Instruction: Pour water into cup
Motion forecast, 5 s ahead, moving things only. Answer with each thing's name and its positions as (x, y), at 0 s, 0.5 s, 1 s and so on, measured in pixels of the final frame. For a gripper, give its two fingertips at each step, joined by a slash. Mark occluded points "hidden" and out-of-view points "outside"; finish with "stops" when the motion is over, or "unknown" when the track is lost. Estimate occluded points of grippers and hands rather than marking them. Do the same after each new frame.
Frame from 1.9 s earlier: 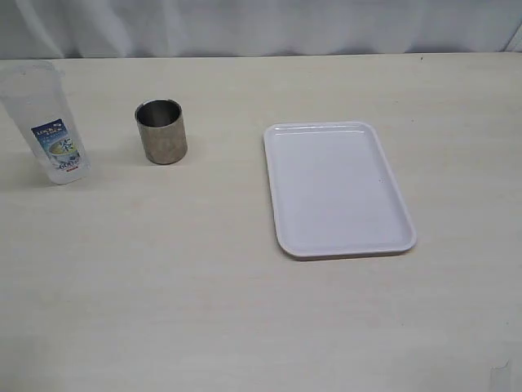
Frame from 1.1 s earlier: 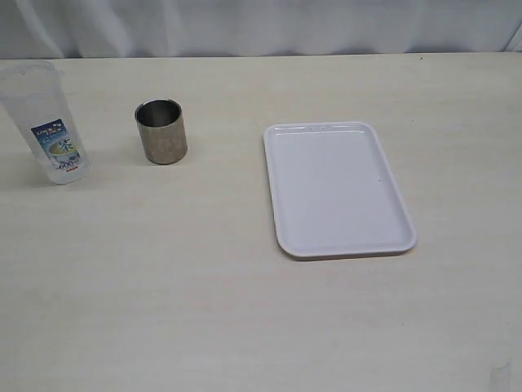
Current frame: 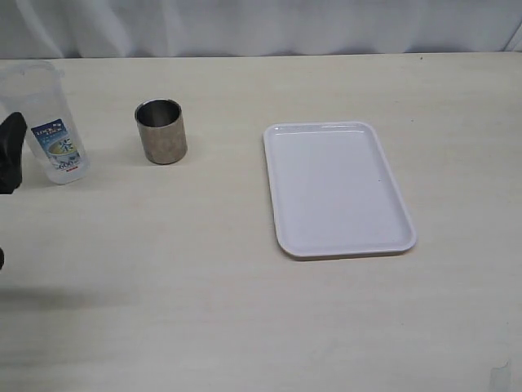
robot's left gripper: outside/(13, 115) outside/(59, 125) (5, 123)/(80, 131) (11, 108)/(83, 114) (8, 95)/(80, 101) (19, 96)/(72, 101) stops
robot's right gripper: outside outside outside outside (461, 80)/outside (415, 97)/(490, 67) (298, 86)/(363, 38) (164, 123)/(212, 84) (155, 142)/(195, 103) (149, 144)/(189, 111) (119, 148)/(160, 113)

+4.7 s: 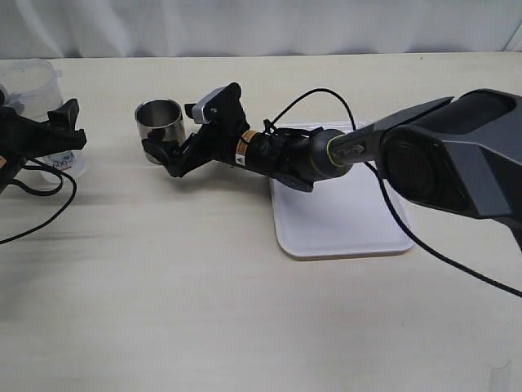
clear plastic bottle with blue label: (45, 122) (46, 122) (47, 122) (47, 122) (47, 122) (47, 122) (49, 122) (66, 125) (113, 134) (140, 132) (145, 114)
stainless steel cup: (162, 131) (162, 131) (162, 131) (162, 131) (162, 130) (166, 127) (168, 126) (187, 126) (216, 152) (215, 152) (219, 158)
robot's left gripper: (21, 97)/(74, 101) (25, 96)/(77, 102) (25, 96)/(77, 102) (25, 96)/(77, 102) (25, 96)/(77, 102) (25, 96)/(77, 102) (25, 97)/(77, 102) (45, 97)/(95, 107) (118, 107)/(154, 132) (146, 104)/(177, 135) (144, 75)/(176, 107)
robot's right gripper: (141, 141)/(181, 108) (118, 145)/(159, 110) (124, 128)/(169, 102) (124, 127)/(169, 102) (124, 127)/(169, 102) (133, 125)/(165, 106) (131, 132)/(160, 108) (162, 132)/(188, 102) (186, 165)/(207, 133) (184, 163)/(205, 130) (188, 168)/(209, 136)

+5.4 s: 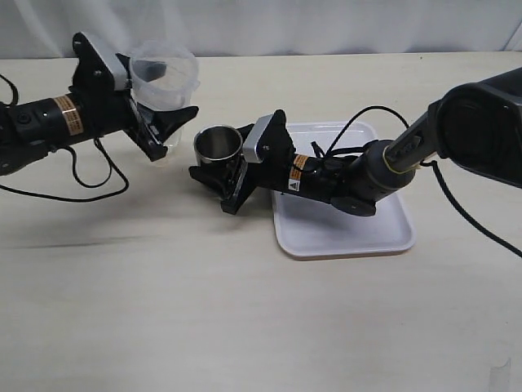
clear plastic bottle with blue label: (164, 102) (173, 100) (175, 96) (177, 95) (177, 92) (177, 87) (177, 83) (177, 78) (177, 72) (175, 65) (175, 60)
stainless steel cup: (219, 158) (219, 158) (217, 162) (216, 163) (216, 163) (214, 168) (212, 172) stops
robot's left gripper: (169, 67)/(198, 107) (186, 70)/(208, 118) (184, 64)/(202, 115) (188, 64)/(197, 116) (192, 61)/(196, 112) (192, 56)/(195, 107) (193, 50)/(196, 101) (194, 51)/(194, 100) (196, 45)/(195, 92) (198, 40)/(195, 85) (200, 35)/(196, 77)
robot's right gripper: (188, 169)/(209, 136) (188, 169)/(210, 136) (186, 174)/(207, 141) (185, 176)/(205, 143) (185, 177)/(205, 144) (185, 177)/(205, 144) (182, 186)/(199, 151) (181, 191)/(196, 155) stops

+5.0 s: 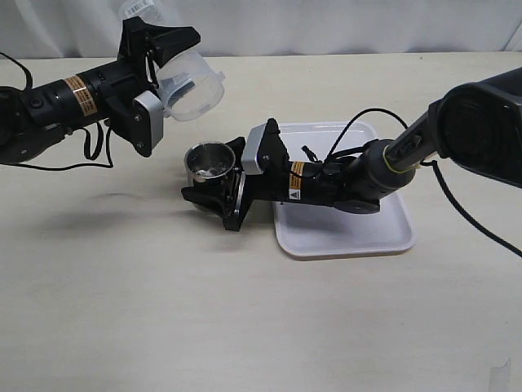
clear plastic bottle with blue label: (175, 60) (175, 59) (175, 59) (185, 61) (186, 76) (172, 79) (112, 26) (96, 37) (102, 60) stops
robot's left gripper: (200, 35)/(196, 77) (200, 34)/(196, 77) (201, 35)/(197, 77) (212, 37)/(207, 79) (210, 39)/(207, 82) (186, 43)/(208, 97) (93, 9)/(140, 21) (79, 28)/(121, 33) (89, 38)/(140, 50) (89, 60)/(142, 73) (62, 62)/(124, 77)

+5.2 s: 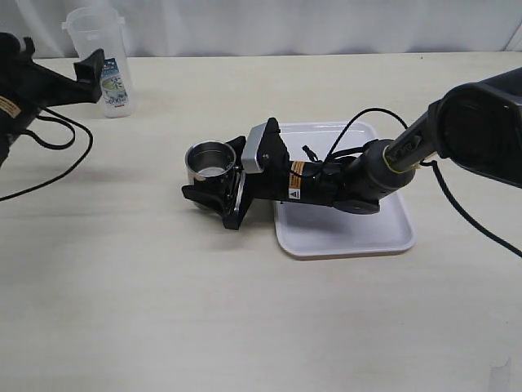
robot's left gripper: (34, 41)/(103, 53) (11, 14)/(85, 24) outside outside outside outside outside outside outside outside outside

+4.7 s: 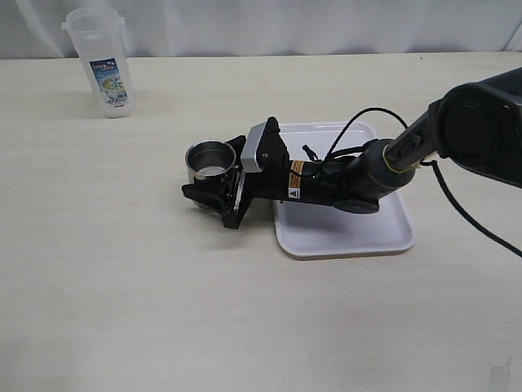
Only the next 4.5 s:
stainless steel cup: (210, 175) (210, 175) (210, 175) (210, 175) (211, 173) (212, 162) (219, 136) (264, 139) (309, 143) (345, 146)
robot's right gripper: (181, 189)/(198, 154) (181, 189)/(198, 154) (181, 189)/(198, 154) (181, 189)/(198, 154) (182, 186)/(199, 152) (180, 176)/(198, 141) (181, 146)/(200, 109) (276, 119)/(299, 89) (313, 142)/(336, 113) (313, 151)/(337, 124)

